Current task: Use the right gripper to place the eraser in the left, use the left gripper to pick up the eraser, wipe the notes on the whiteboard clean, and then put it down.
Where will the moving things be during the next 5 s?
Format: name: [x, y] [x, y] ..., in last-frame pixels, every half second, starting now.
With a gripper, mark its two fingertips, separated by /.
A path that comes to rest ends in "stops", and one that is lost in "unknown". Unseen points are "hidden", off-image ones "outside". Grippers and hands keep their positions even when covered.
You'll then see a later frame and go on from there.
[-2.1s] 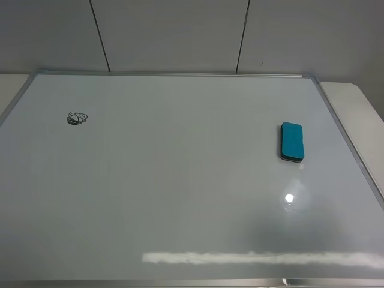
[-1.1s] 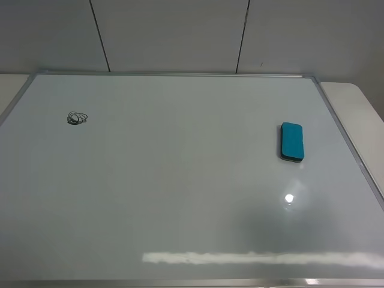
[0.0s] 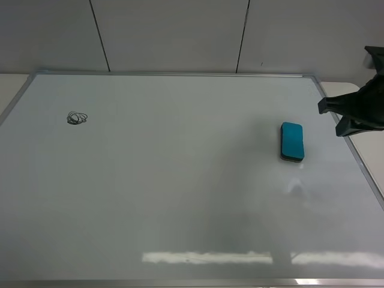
teal whiteboard eraser: [292, 142] [292, 142] [292, 142] [292, 141] [278, 143] [207, 156] [132, 166] [98, 169] [96, 171] stops
right gripper: [320, 112]/[338, 135] [291, 136]/[298, 147] [289, 122]/[293, 128] [287, 137]/[290, 141] [274, 140]/[276, 144] [203, 154]/[206, 158] [130, 165]/[134, 168] [96, 167]/[101, 169] [78, 151]/[99, 153] [48, 123]/[110, 120] [55, 125]/[131, 113]

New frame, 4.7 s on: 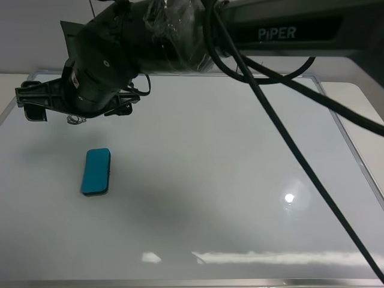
right gripper: [42, 121]/[121, 115] [62, 128]/[136, 113] [117, 30]/[184, 0] outside outside outside outside outside outside outside outside

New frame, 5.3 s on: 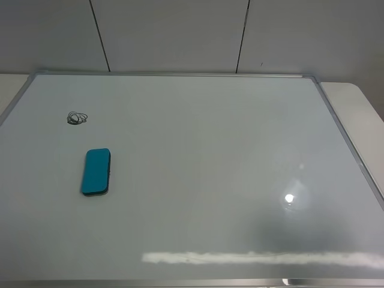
left gripper: outside outside outside outside [8, 167]/[56, 165] [39, 159]/[99, 159] [60, 159]/[114, 160] [65, 163]/[116, 164] [66, 164]/[117, 164] [68, 165]/[117, 164] [72, 168]/[113, 167]

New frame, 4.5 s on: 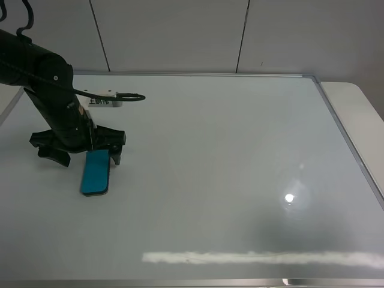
teal whiteboard eraser: [96, 172] [95, 172] [94, 172] [92, 172] [74, 149] [54, 123] [62, 113] [94, 113] [94, 114] [67, 122] [60, 138]
left gripper: [68, 165]/[117, 164] [72, 168]/[113, 167] [76, 170]/[109, 170] [80, 173]/[105, 173] [63, 148]/[85, 150] [43, 120]/[64, 125] [52, 111]/[71, 116] [84, 111]/[102, 115] [84, 114]/[103, 116] [57, 122]/[76, 123] [48, 138]/[70, 139]

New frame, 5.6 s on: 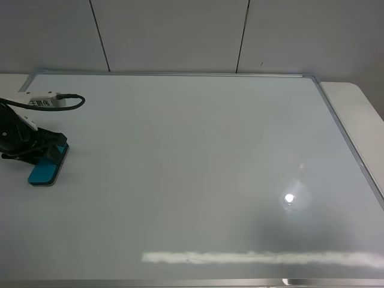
left gripper: [36, 164]/[59, 164] [21, 127]/[46, 124] [6, 90]/[33, 84] outside outside outside outside outside outside outside outside

